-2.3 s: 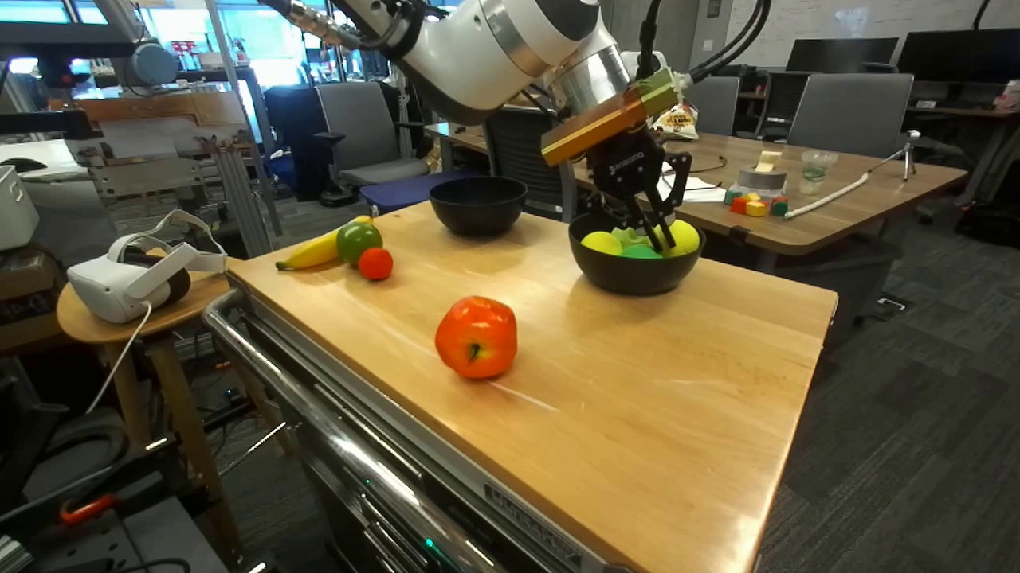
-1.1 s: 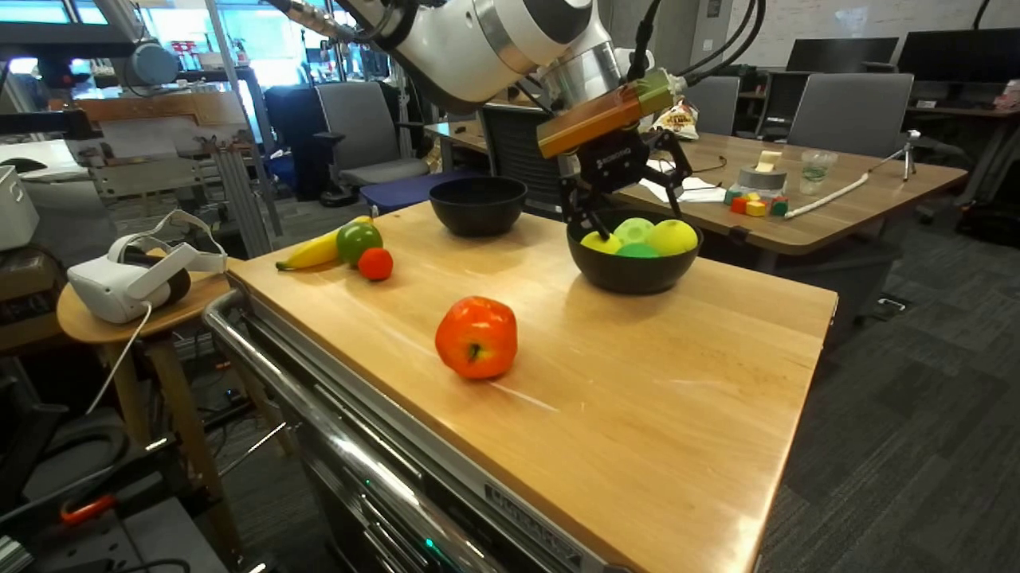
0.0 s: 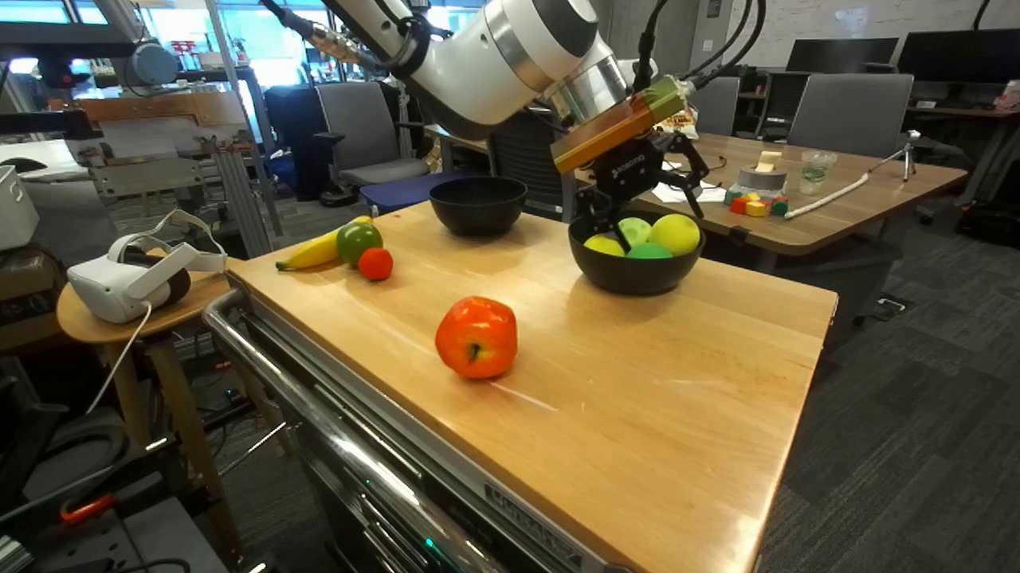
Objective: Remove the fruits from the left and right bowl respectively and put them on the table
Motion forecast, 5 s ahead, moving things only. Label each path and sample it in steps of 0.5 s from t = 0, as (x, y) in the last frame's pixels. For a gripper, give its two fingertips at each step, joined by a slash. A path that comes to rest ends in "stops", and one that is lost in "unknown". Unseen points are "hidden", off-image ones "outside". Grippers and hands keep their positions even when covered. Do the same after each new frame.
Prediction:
yellow ball: (674, 236) (678, 233) (679, 235) (658, 225) (596, 180) (534, 155) (469, 213) (456, 237) (451, 256) stops
gripper: (698, 219)/(633, 252) (704, 219)/(640, 252) (699, 231)/(658, 252) (699, 234)/(661, 254) (668, 148)/(626, 171) (547, 153)/(506, 161) (482, 221)/(446, 219) (468, 248)/(434, 243) (497, 208)/(438, 210) (578, 158)/(514, 172) (610, 183)/(547, 194)

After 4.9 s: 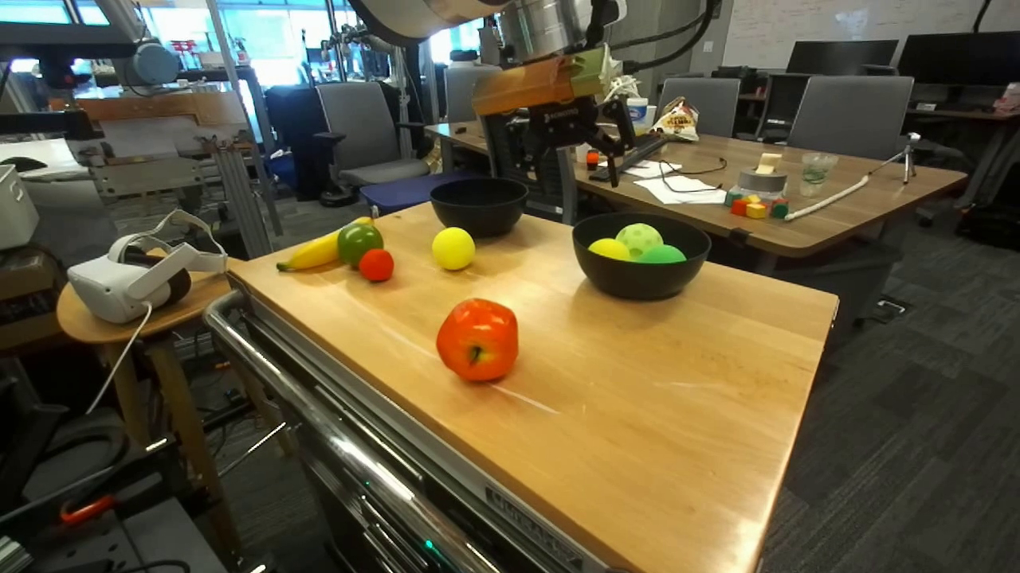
pale green bumpy fruit: (639, 245) (639, 245) (638, 244) (630, 239) (625, 237) (630, 216) (599, 177) (498, 230) (410, 275) (439, 272) (455, 271)
green ball: (661, 264) (661, 264) (661, 264) (651, 259) (641, 260) (641, 272) stops
gripper: (613, 183)/(549, 194) (621, 198)/(557, 203) (654, 221)/(589, 224) (655, 259)/(593, 259) (655, 272)/(607, 270) (656, 248)/(623, 248) (627, 183)/(607, 187) (474, 250)/(465, 250) (422, 301)/(405, 297) (459, 250)/(417, 247) (558, 171)/(500, 178)

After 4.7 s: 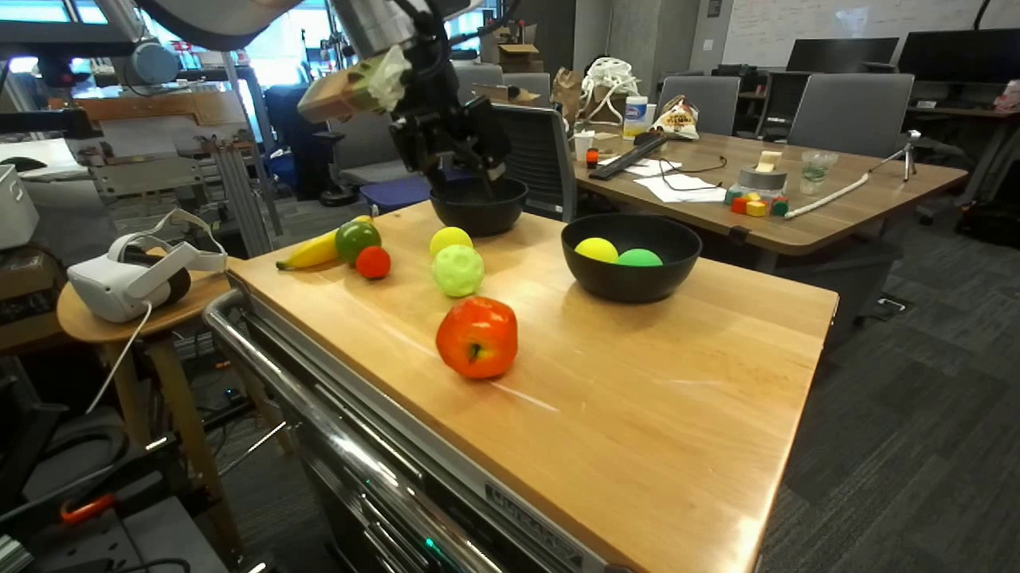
yellow ball: (596, 258) (596, 258) (596, 258) (603, 259) (609, 262) (612, 266) (611, 263) (598, 255) (546, 246) (493, 238) (467, 233)
green ball: (639, 271) (639, 271) (639, 271) (646, 268) (657, 269) (668, 274) (666, 270) stops
gripper: (501, 198)/(451, 201) (581, 199)/(522, 199) (588, 209)/(531, 206) (616, 231)/(565, 218) (631, 274)/(590, 247) (635, 296)/(609, 259) (632, 294)/(620, 271) (632, 267)/(621, 248) (591, 178)/(574, 166) (501, 243)/(487, 230) (490, 250)/(475, 237)

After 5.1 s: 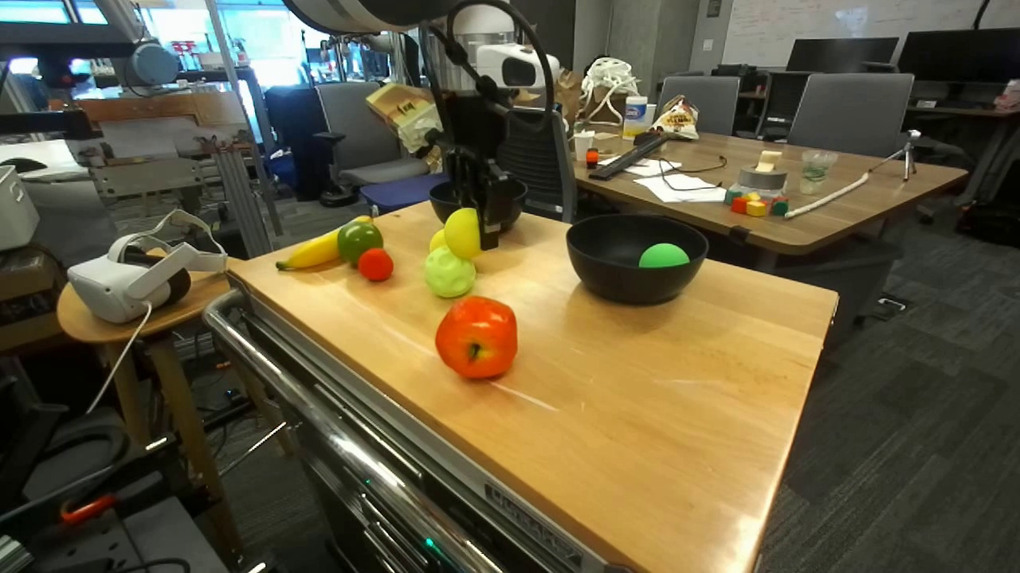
pale green bumpy fruit: (449, 272) (455, 269) (467, 263) (456, 264) (416, 278) (405, 272) (421, 273) stops
yellow ball: (467, 232) (476, 229) (496, 231) (500, 248) (534, 244) (559, 244) stops
gripper: (490, 250)/(475, 237) (498, 243)/(481, 233) (517, 242)/(498, 235) (526, 250)/(496, 240) (537, 232)/(491, 224) (587, 173)/(533, 177) (602, 181)/(546, 185) (648, 218)/(599, 206) (650, 254)/(617, 229) (664, 264)/(635, 238) (658, 280)/(630, 254)

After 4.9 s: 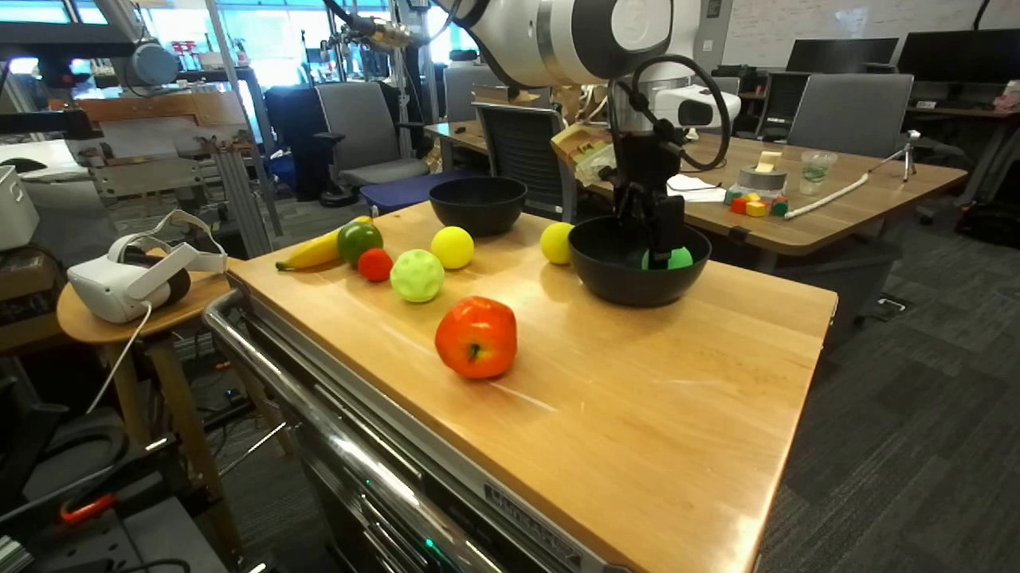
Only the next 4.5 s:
pale green bumpy fruit: (416, 275) (416, 275) (416, 275) (416, 275) (416, 275) (416, 275) (416, 275) (414, 277) (401, 284) (390, 290)
green ball: (668, 266) (668, 266) (667, 266) (663, 267) (659, 266) (652, 201) (582, 180) (480, 232) (421, 302) (410, 323)
gripper: (658, 278)/(630, 252) (658, 292)/(632, 270) (665, 290)/(639, 272) (683, 277)/(651, 258) (678, 280)/(658, 268) (680, 225)/(655, 221) (616, 141)/(587, 147) (494, 238)/(474, 234) (432, 312)/(414, 299) (481, 236)/(431, 228)

